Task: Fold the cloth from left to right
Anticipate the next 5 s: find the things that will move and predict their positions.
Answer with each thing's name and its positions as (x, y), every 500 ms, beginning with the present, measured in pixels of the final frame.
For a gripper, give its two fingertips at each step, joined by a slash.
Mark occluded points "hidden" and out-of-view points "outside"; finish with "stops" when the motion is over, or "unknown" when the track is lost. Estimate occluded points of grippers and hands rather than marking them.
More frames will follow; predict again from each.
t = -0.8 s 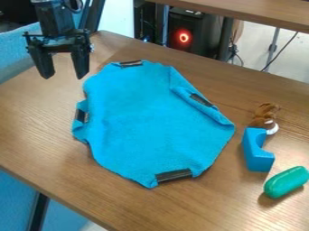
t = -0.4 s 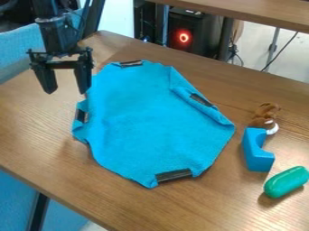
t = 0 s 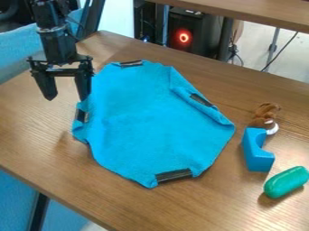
blue cloth: (149, 123) (149, 123) (149, 123) (149, 123) (148, 123) (143, 123) (128, 123) (113, 123) (119, 125) (130, 128) (139, 125)
black robot gripper: (51, 99)/(84, 99) (49, 101)/(82, 103) (54, 107)/(86, 110) (64, 115)/(89, 119) (75, 119)/(82, 121) (61, 117)/(67, 119) (42, 109)/(49, 111) (24, 101)/(30, 102) (62, 96)/(69, 98) (115, 92)/(122, 94) (145, 92)/(154, 95)

